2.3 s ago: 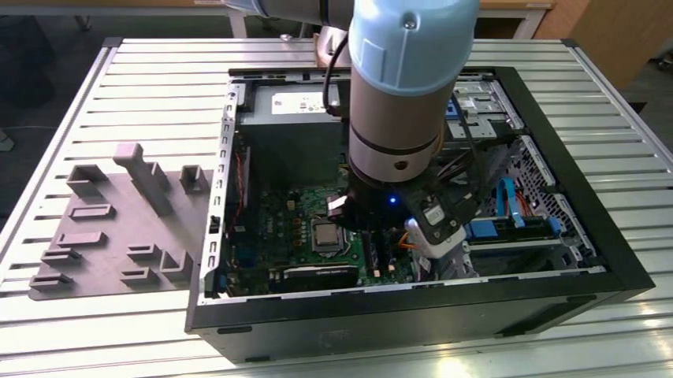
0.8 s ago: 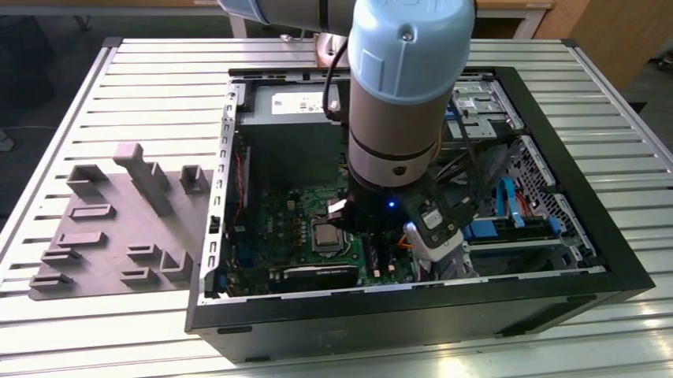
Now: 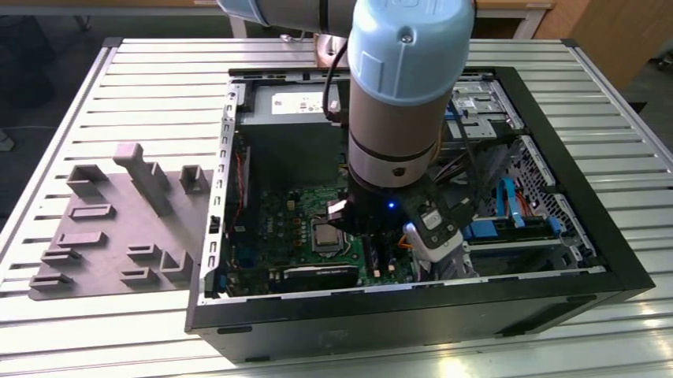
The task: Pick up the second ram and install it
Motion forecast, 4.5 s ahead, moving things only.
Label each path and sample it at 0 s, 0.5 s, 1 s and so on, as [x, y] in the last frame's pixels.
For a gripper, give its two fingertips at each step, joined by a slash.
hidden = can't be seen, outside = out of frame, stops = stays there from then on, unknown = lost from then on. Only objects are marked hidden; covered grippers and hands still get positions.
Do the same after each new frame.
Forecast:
gripper: [375, 242]/[375, 242] [375, 242]/[375, 243] [375, 242]/[375, 242] [376, 239]/[376, 239] [378, 233]/[377, 233] [378, 232]/[377, 232] [377, 230]/[377, 230] [376, 223]/[376, 224] stops

